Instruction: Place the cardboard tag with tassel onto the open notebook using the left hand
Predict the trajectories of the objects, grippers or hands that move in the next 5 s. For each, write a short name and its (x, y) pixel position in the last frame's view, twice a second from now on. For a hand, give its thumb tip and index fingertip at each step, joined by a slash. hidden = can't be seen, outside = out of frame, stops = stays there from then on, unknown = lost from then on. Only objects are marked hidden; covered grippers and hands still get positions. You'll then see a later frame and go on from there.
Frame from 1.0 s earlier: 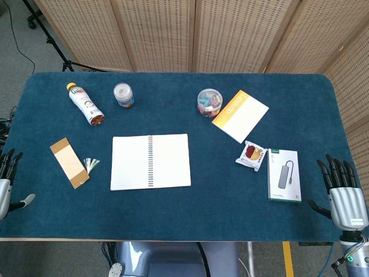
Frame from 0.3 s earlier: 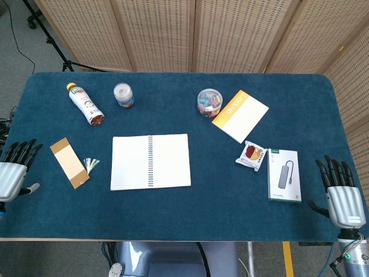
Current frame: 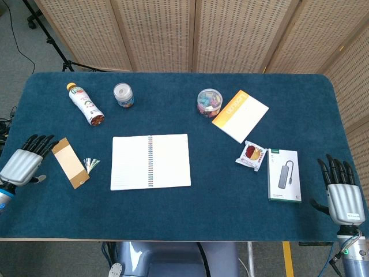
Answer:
cardboard tag with tassel: (70, 163) (70, 163) (70, 163) (70, 163) (70, 163) (70, 160) (71, 152) (106, 151) (149, 169) (156, 166) (162, 161)
left robot hand: (46, 177)/(58, 141) (66, 175)/(80, 151) (67, 178)/(80, 154) (70, 177)/(82, 156) (71, 176)/(82, 157) (70, 172)/(81, 154) (70, 166)/(80, 148) (104, 166)/(117, 150) (146, 181)/(161, 173) (154, 176)/(168, 169) (160, 171)/(174, 164)
right robot hand: (311, 200)/(318, 159) (311, 200)/(318, 160) (313, 200)/(320, 159) (313, 200)/(320, 159) (312, 201)/(319, 160) (312, 202)/(319, 160) (314, 203)/(321, 160) (316, 201)/(325, 159) (318, 200)/(328, 158) (322, 199)/(333, 157) (324, 198)/(336, 157)

